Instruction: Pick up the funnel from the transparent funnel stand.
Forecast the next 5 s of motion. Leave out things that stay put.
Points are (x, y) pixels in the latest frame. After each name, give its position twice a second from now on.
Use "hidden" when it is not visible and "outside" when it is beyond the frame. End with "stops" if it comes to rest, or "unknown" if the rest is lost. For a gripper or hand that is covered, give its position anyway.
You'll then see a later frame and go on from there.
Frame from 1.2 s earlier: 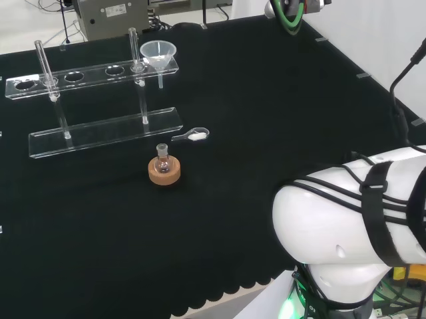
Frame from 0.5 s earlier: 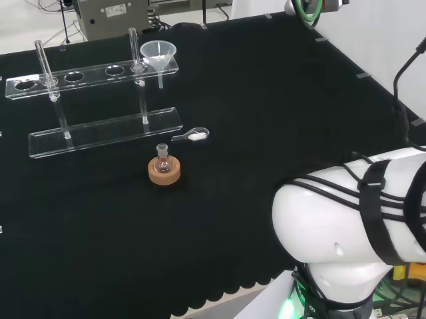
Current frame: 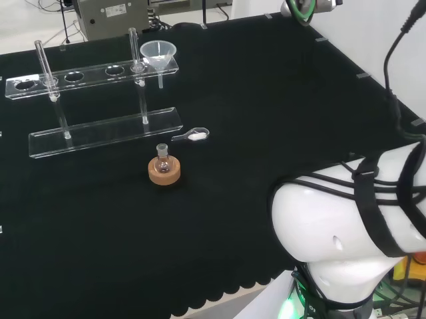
translucent plastic funnel: (158, 57) (158, 57) (158, 57) (158, 57) (158, 57) (158, 57) (158, 57) (158, 57) (158, 57) (159, 53) (159, 41)
robot's hand: outside outside outside outside (160, 20) (147, 39) (145, 46) (147, 49) (152, 53) (155, 57) (164, 55)

